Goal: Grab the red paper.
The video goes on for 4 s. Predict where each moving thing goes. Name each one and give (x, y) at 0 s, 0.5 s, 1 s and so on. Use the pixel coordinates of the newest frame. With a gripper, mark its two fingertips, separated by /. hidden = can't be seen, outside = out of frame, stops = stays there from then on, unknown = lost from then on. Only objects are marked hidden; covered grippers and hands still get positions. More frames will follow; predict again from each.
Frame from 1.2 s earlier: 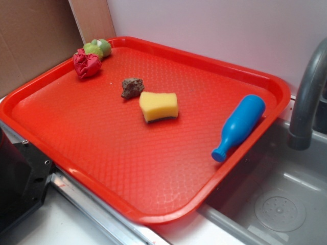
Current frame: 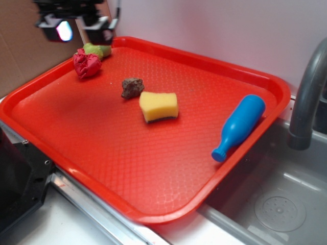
crumpled red paper: (87, 64) (87, 64) (87, 64) (87, 64) (87, 64) (95, 63) (104, 62) (96, 59) (85, 58)
robot's right gripper: (68, 41)/(102, 42) (82, 41)/(115, 43) (83, 43)/(115, 46) (71, 49)/(101, 51) (73, 57)/(103, 60) (84, 63)/(113, 69) (101, 71)/(121, 75) (92, 73)/(111, 77) (79, 46)/(99, 49)

